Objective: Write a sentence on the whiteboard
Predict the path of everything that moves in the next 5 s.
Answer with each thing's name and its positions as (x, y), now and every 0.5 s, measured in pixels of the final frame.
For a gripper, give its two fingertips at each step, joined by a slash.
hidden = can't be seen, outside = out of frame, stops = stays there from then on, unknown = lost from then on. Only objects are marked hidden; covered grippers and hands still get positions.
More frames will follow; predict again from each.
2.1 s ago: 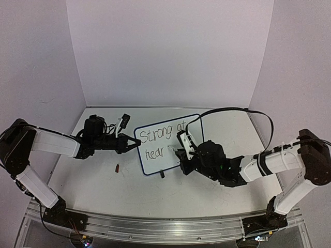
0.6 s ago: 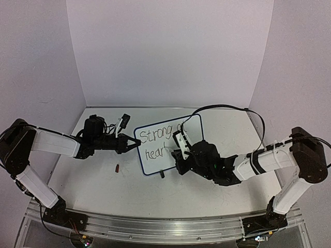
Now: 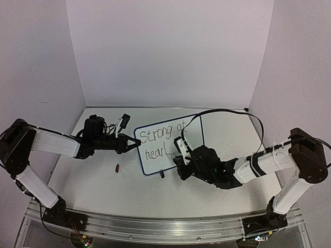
whiteboard marker: (175, 158) (181, 158) (175, 152) (172, 150) (172, 150) (184, 148) (186, 146) (184, 148) (183, 151) stops
right gripper: (173, 160)/(175, 157) (178, 160)/(181, 157) (172, 154)/(175, 151) (169, 152)/(172, 149) (169, 152)/(172, 149) (182, 150)/(185, 147) (184, 148)/(187, 145) (182, 150)/(185, 146) (182, 152)/(184, 149) stops

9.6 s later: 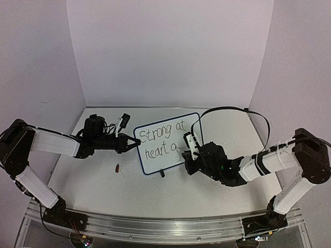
whiteboard marker: (184, 152) (189, 149) (185, 143) (184, 146) (188, 144) (192, 142) (192, 144) (190, 148) stops
right gripper: (182, 154)/(184, 151) (188, 151)/(190, 148) (183, 145)/(186, 142) (183, 147)/(185, 144) (186, 146)/(189, 143) (190, 143)/(193, 140) (190, 145)/(193, 142) (188, 149)/(191, 146) (188, 150)/(191, 147) (187, 150)/(190, 147) (186, 149)/(188, 147)

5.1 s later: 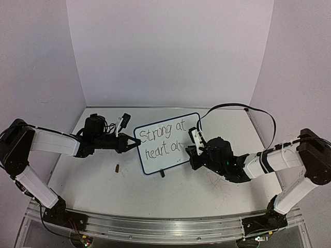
right gripper: (185, 149)/(188, 146) (184, 149)/(187, 146) (186, 154)/(189, 151) (187, 150)/(189, 147) (187, 148)/(190, 146) (187, 151)/(190, 149) (188, 152)/(191, 149) (189, 150)/(191, 147) (190, 147)/(193, 145) stops

